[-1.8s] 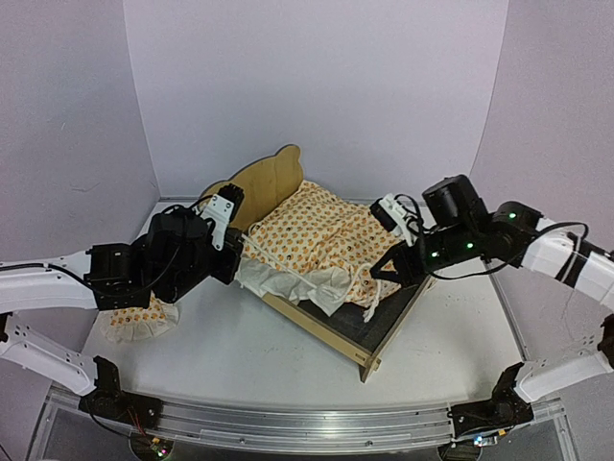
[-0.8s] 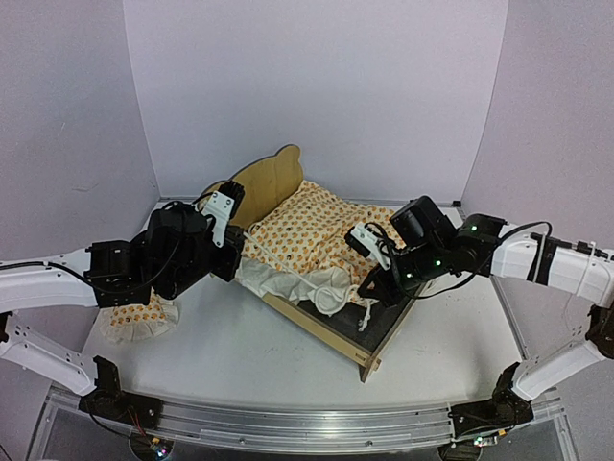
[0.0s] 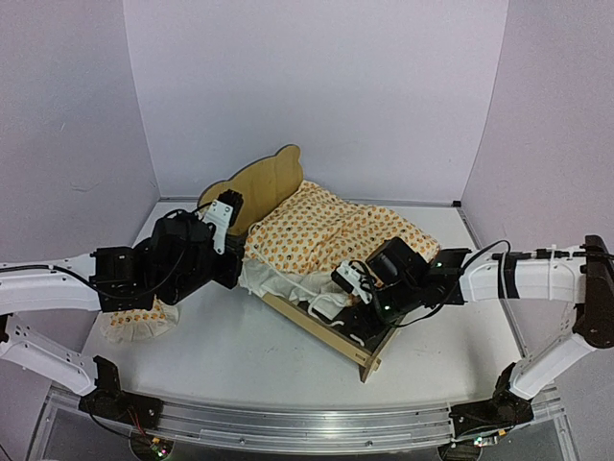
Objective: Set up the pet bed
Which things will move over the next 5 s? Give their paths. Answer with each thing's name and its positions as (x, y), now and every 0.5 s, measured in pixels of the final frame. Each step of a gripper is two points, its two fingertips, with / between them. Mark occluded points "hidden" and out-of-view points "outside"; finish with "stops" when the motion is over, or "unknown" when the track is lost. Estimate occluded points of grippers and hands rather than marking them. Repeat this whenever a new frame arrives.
robot's left gripper: (242, 242)/(242, 242) (242, 270)/(243, 270) (244, 273)/(244, 273) (240, 299)/(241, 299) (243, 304)/(247, 306) (234, 316)/(257, 329) (312, 339)/(322, 361) (339, 339)/(349, 362) (323, 346)/(323, 346) (295, 374)/(295, 374) (291, 383)/(291, 383)
robot's right gripper: (346, 329)/(346, 329) (339, 304)/(340, 304) (338, 327)/(339, 327) (343, 337)/(364, 329) (346, 356)/(359, 344) (339, 348)/(343, 345) (334, 343)/(338, 340) (335, 336)/(339, 333) (337, 338)/(341, 335) (344, 353)/(360, 333) (312, 372)/(316, 341)

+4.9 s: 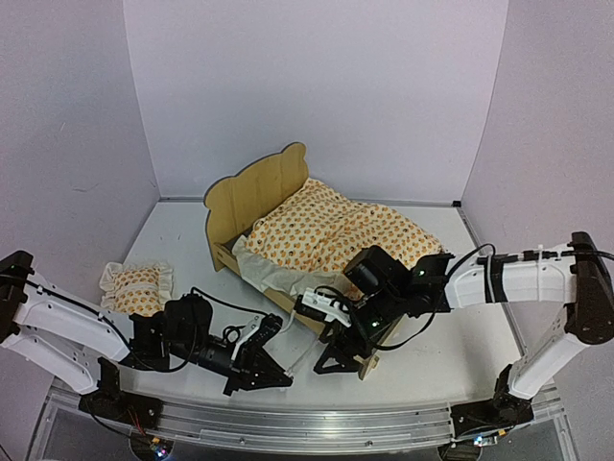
robot's left gripper: (291, 381)/(291, 382) (290, 385)/(290, 385) (294, 381)/(294, 382) (315, 388)/(314, 388) (295, 391)/(295, 391) (284, 346)/(284, 346) (269, 299)/(270, 299) (258, 298)/(259, 298) (267, 307)/(268, 307) (314, 369)/(314, 370) (305, 368)/(306, 370)
robot's right gripper: (316, 371)/(322, 341) (301, 375)/(299, 348) (307, 379)/(307, 376) (342, 396)/(343, 393) (321, 358)/(339, 325) (317, 374)/(328, 339) (270, 387)/(271, 351) (238, 363)/(245, 339) (264, 366)/(264, 366) (338, 409)/(338, 409) (355, 372)/(355, 371)

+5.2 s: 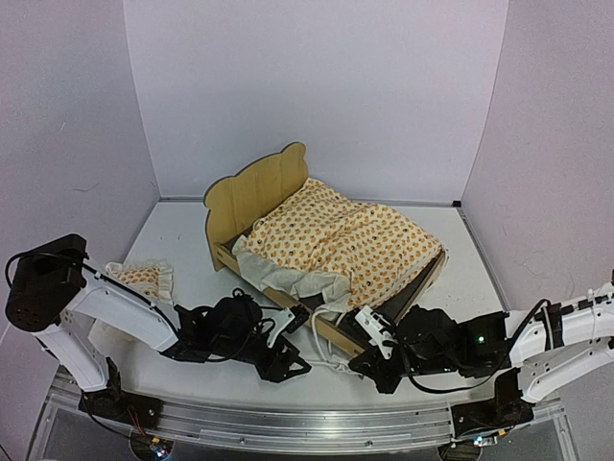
robot's left gripper: (298, 354)/(309, 369) (312, 326)/(322, 334) (323, 329)/(324, 329) (292, 324)/(302, 341) (291, 310)/(299, 338) (305, 320)/(307, 342) (300, 336)/(300, 337) (306, 339)/(306, 339) (331, 331)/(332, 331) (328, 319)/(328, 320) (327, 318)/(327, 319)
robot's right gripper: (351, 365)/(351, 365) (347, 349)/(347, 349) (331, 335)/(331, 335) (312, 331)/(312, 331) (312, 335)/(312, 335) (311, 335)/(311, 335) (311, 335)/(311, 335) (337, 346)/(350, 330) (384, 405)/(376, 361) (341, 398)/(311, 362) (324, 389)/(300, 373)

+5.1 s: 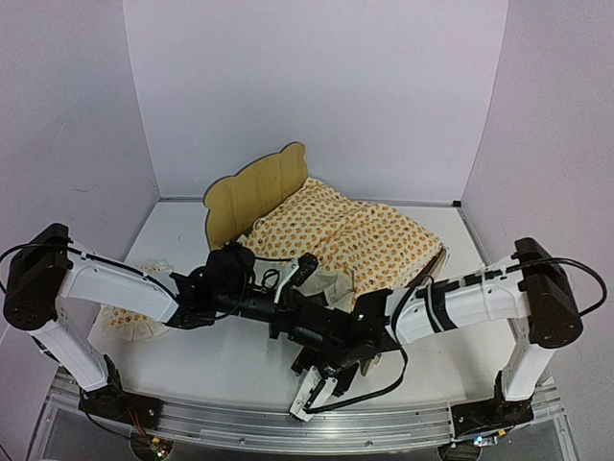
patterned mattress with white ruffle and ties: (336, 249) (336, 249) (337, 250) (337, 254) (336, 257) (336, 258) (336, 259) (335, 259) (335, 259) (335, 259) (343, 260)
robot's left gripper: (327, 318)/(327, 318) (322, 314)/(322, 314) (306, 306)/(306, 306) (284, 300)/(285, 300) (232, 246)/(232, 246) (250, 227)/(251, 228) (225, 239)/(225, 239) (239, 319)/(239, 319) (216, 298)/(247, 311) (209, 281)/(243, 287) (180, 315)/(213, 316)
robot's right gripper: (323, 387)/(299, 373) (307, 367)/(304, 365) (365, 410)/(364, 409) (375, 426)/(375, 425) (368, 425)/(368, 424) (386, 426)/(386, 425) (391, 416)/(391, 415) (366, 401)/(367, 387) (402, 319)/(439, 304) (408, 294)/(445, 301) (428, 293)/(442, 297)

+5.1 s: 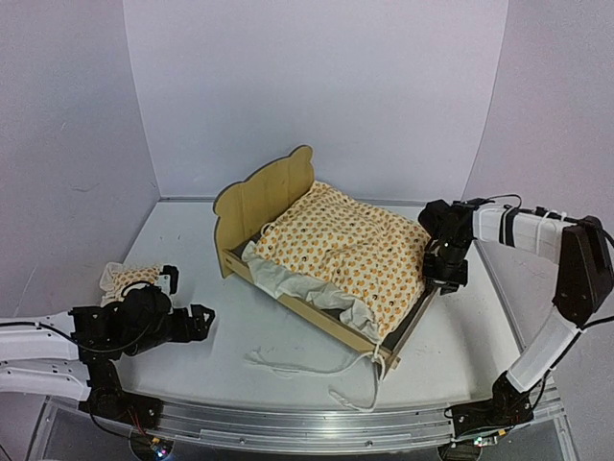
patterned mattress with white ruffle and ties: (344, 260) (348, 249) (348, 249) (348, 248) (348, 247) (348, 247) (348, 247) (349, 254) (348, 261) (348, 261) (362, 261)
robot's left gripper: (180, 315)/(212, 314) (219, 285)/(248, 292) (281, 263)/(304, 275) (295, 275)/(298, 277) (297, 267)/(297, 267) (300, 267)/(300, 267) (300, 264)/(300, 264) (297, 268)/(297, 268) (279, 290)/(279, 291) (249, 249)/(275, 265) (207, 214)/(237, 220)
robot's right gripper: (431, 291)/(442, 293) (436, 266)/(457, 260) (371, 271)/(396, 271) (354, 288)/(375, 293) (358, 298)/(380, 299) (370, 294)/(385, 300) (380, 300)/(381, 300) (388, 324)/(389, 323) (388, 332)/(400, 327) (423, 300)/(450, 299) (441, 299)/(442, 299)

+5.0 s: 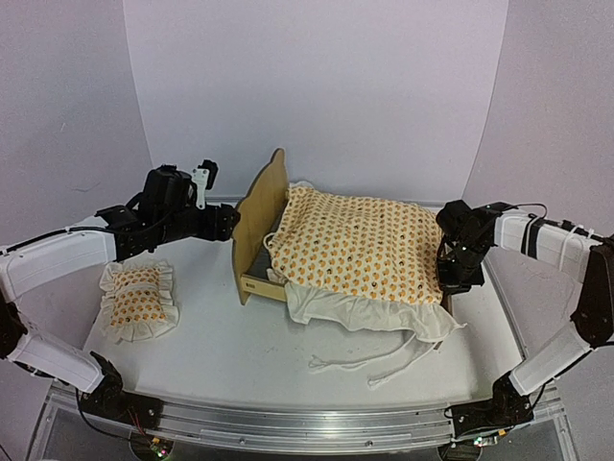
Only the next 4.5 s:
patterned mattress with white ruffle and ties: (363, 261) (358, 269) (358, 269) (358, 269) (364, 268) (376, 264) (379, 263) stops
robot's left gripper: (209, 212)/(239, 217) (237, 224)/(259, 228) (207, 207)/(231, 210) (193, 223)/(216, 225) (224, 228)/(243, 235) (280, 230)/(301, 242) (300, 248)/(309, 254) (307, 254)/(315, 259) (313, 262)/(314, 263) (315, 261)/(315, 261)
robot's right gripper: (446, 293)/(449, 293) (447, 273)/(464, 264) (307, 283)/(331, 259) (269, 299)/(280, 273) (294, 279)/(295, 278) (325, 242)/(325, 242) (334, 241)/(334, 241) (335, 235)/(335, 235) (337, 234)/(337, 234) (331, 240)/(331, 240)

